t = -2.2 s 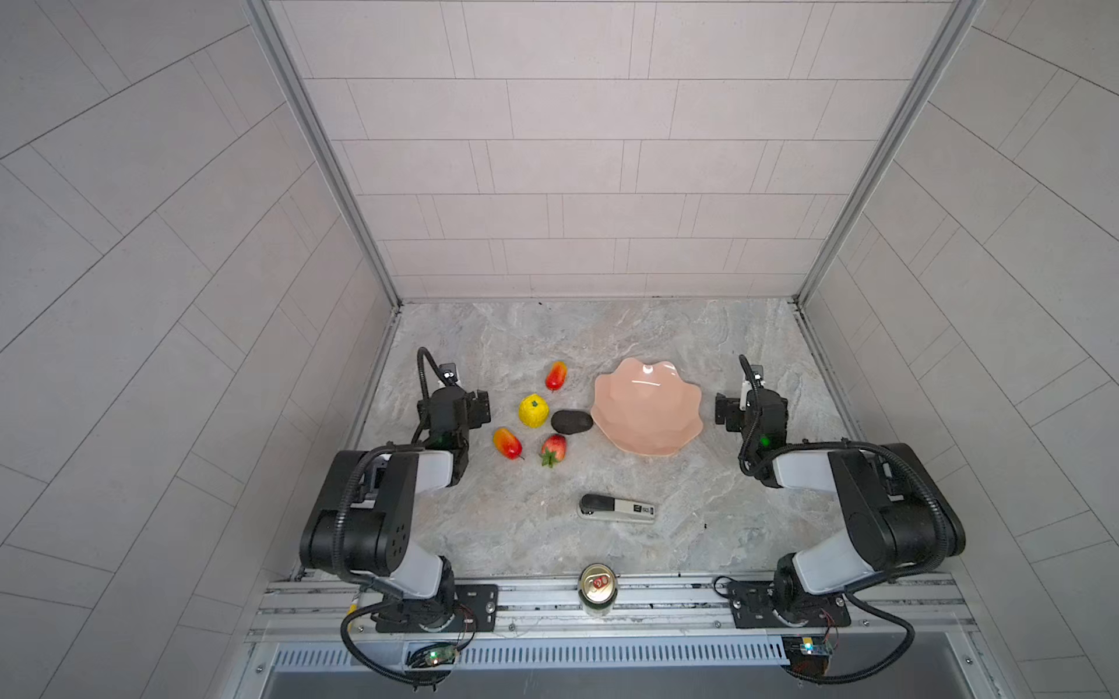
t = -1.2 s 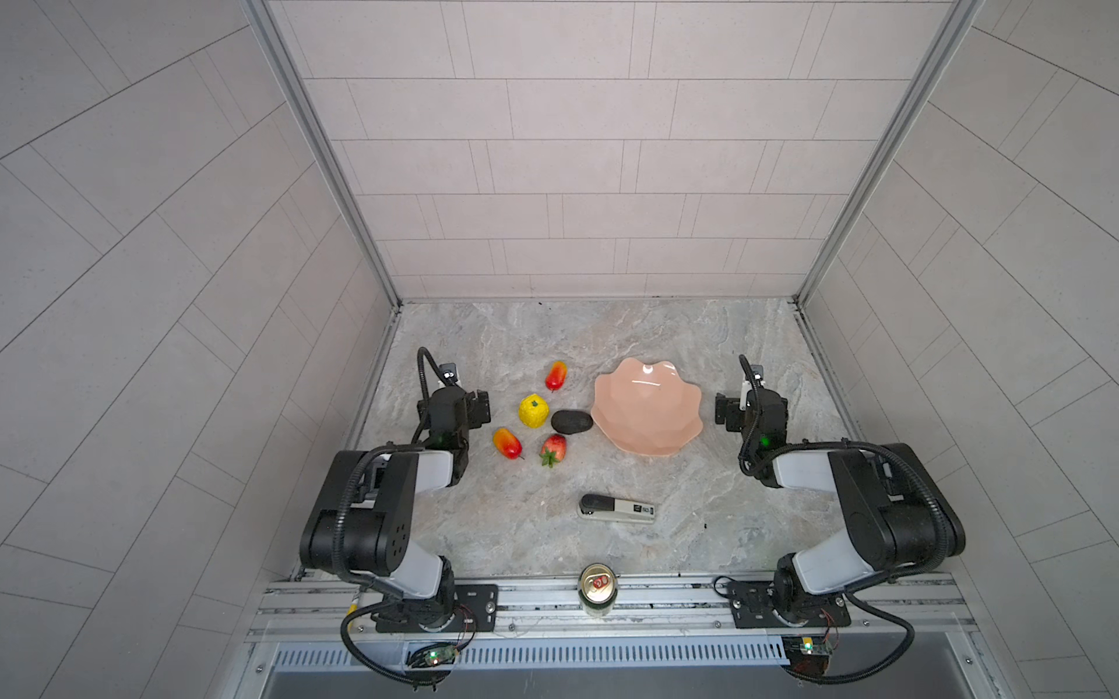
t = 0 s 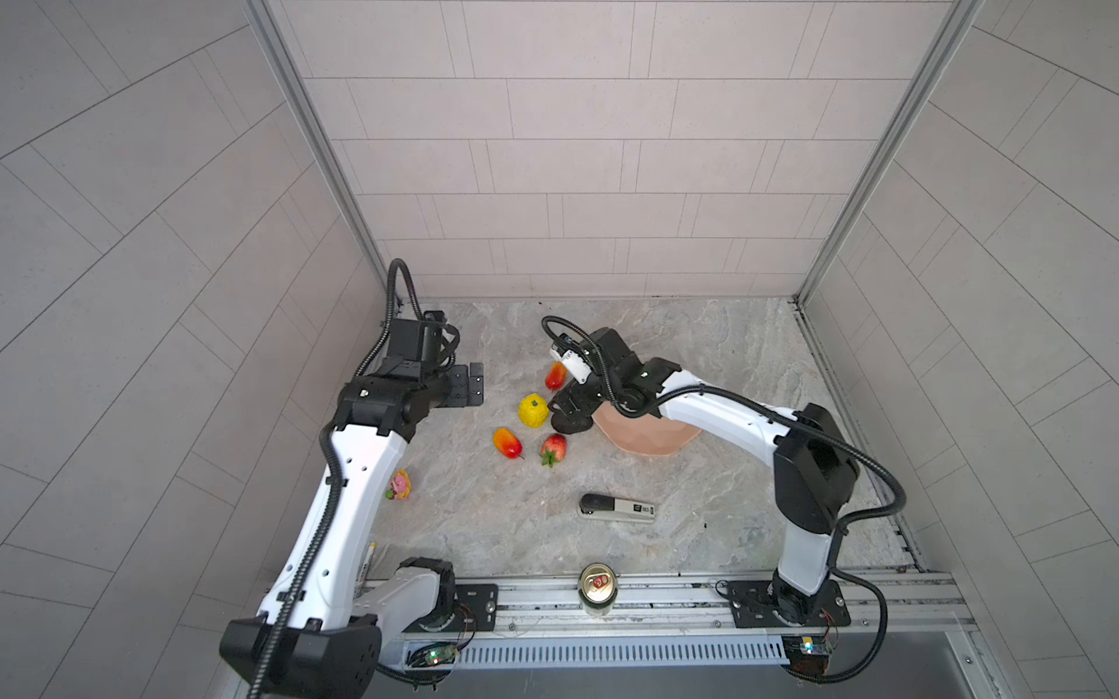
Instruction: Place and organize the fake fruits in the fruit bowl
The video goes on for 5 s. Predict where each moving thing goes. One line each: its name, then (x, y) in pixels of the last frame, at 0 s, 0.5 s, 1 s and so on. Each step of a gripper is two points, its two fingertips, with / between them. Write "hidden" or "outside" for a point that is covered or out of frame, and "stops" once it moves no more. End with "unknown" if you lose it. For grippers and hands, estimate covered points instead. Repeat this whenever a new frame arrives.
yellow apple: (533, 411) (533, 411) (538, 405) (542, 400) hidden (661, 407) stops
right gripper: (572, 421)/(553, 404) (537, 425)/(520, 409) (543, 416)/(526, 400) (569, 409)/(552, 393) (661, 408)/(646, 391) (664, 414)/(647, 397) (633, 417)/(614, 400) (581, 430)/(559, 413) (563, 466)/(541, 451) stops

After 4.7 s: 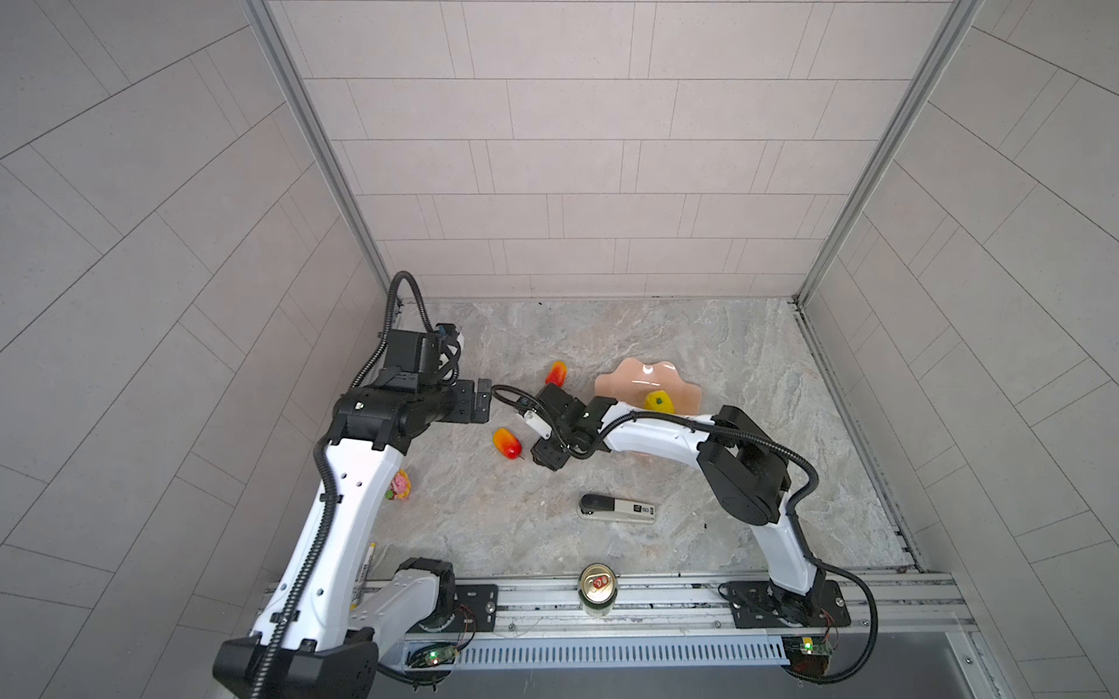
dark avocado: hidden hidden hidden (572, 421) (572, 421) (572, 421) (572, 421) (572, 421) (572, 421) (576, 418) (617, 415)
right gripper: (559, 463)/(537, 451) (559, 462)/(538, 450) (561, 460)/(540, 448) (614, 428)/(594, 413) (636, 418)/(617, 402) (633, 419)/(611, 402) (599, 426)/(575, 412) (577, 439)/(554, 426) (578, 433)/(560, 419) (585, 429)/(566, 411) (626, 429)/(607, 409)

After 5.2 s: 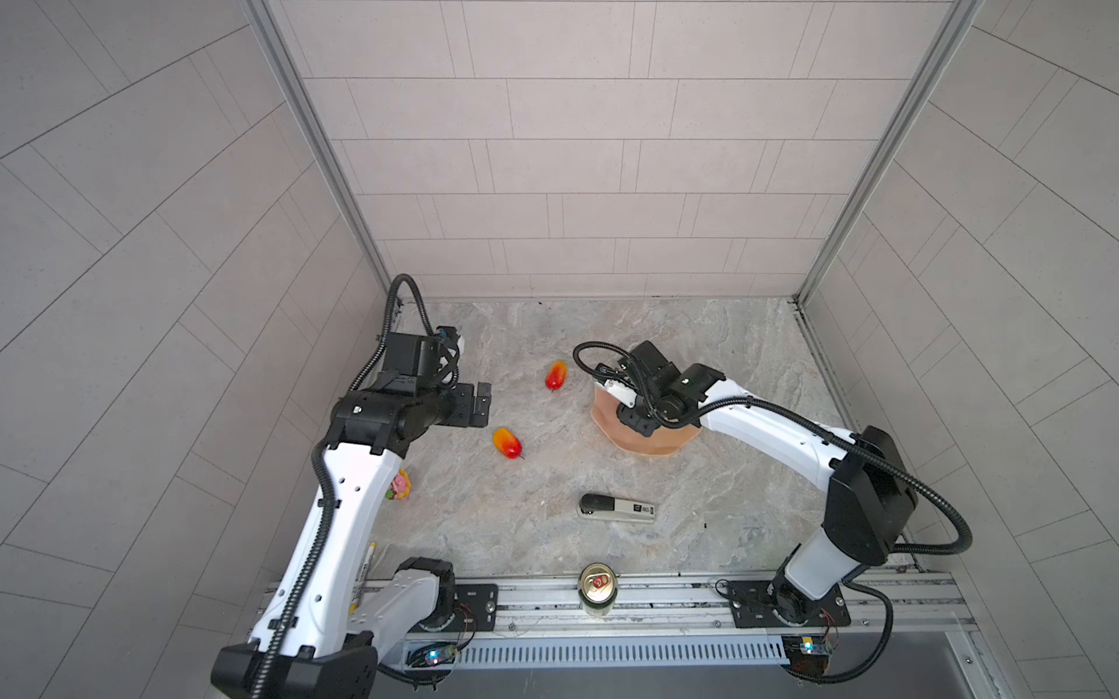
red-orange mango: (556, 376) (556, 376) (556, 376) (556, 376) (556, 376) hidden hidden hidden hidden (626, 428) (626, 428)
right gripper: (645, 430)/(626, 409) (643, 435)/(623, 415) (629, 432)/(609, 414) (550, 390)/(534, 368) (543, 390)/(536, 364) (551, 389)/(541, 367) (555, 387)/(544, 367) (576, 395)/(566, 373) (619, 429)/(608, 406) (593, 438)/(578, 413) (518, 455)/(499, 436)

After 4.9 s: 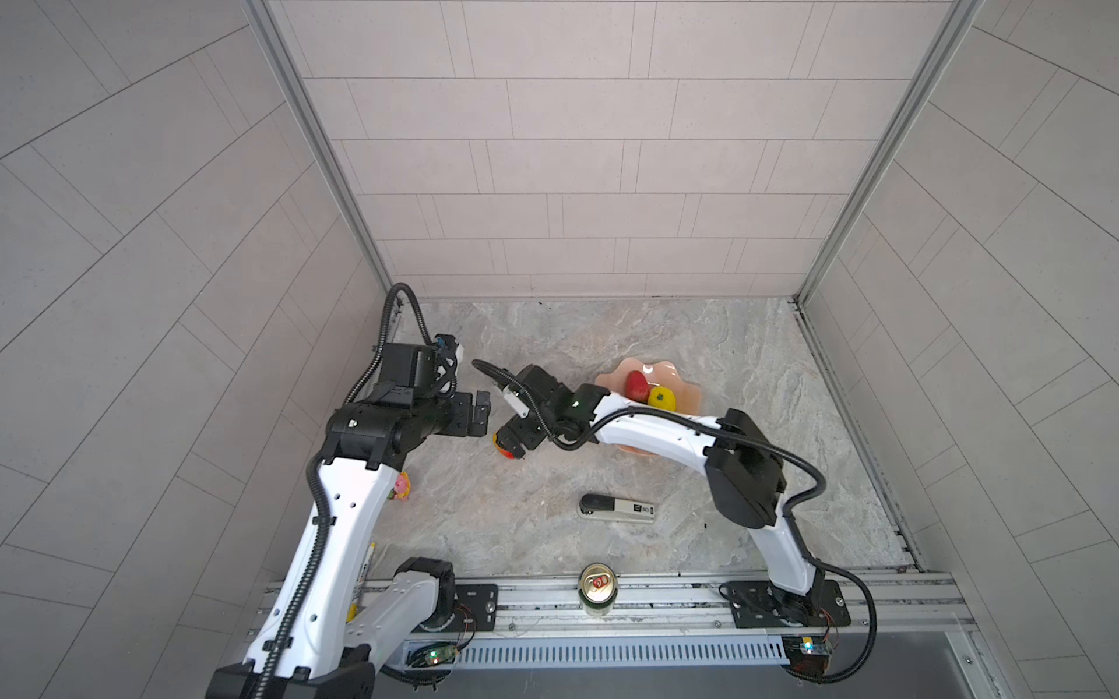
red-orange mango: (507, 442) hidden (581, 386) (610, 383) hidden (617, 391) stops
left gripper: (481, 430)/(484, 397) (479, 432)/(483, 398) (479, 433)/(483, 400) (481, 432)/(484, 398) (481, 432)/(484, 398) (483, 430)/(486, 398) (483, 428)/(486, 397) (489, 418)/(488, 390) (491, 419)/(488, 394) (491, 409)/(490, 384) (484, 423)/(484, 400)
right gripper: (519, 454)/(500, 435) (514, 458)/(497, 440) (588, 407)/(570, 391) (617, 398)/(603, 379) (619, 400)/(608, 377) (615, 404)/(605, 376) (616, 404)/(608, 377) (709, 418)/(706, 388) (734, 445)/(737, 417) (719, 428)/(720, 405) (720, 418)/(722, 395)

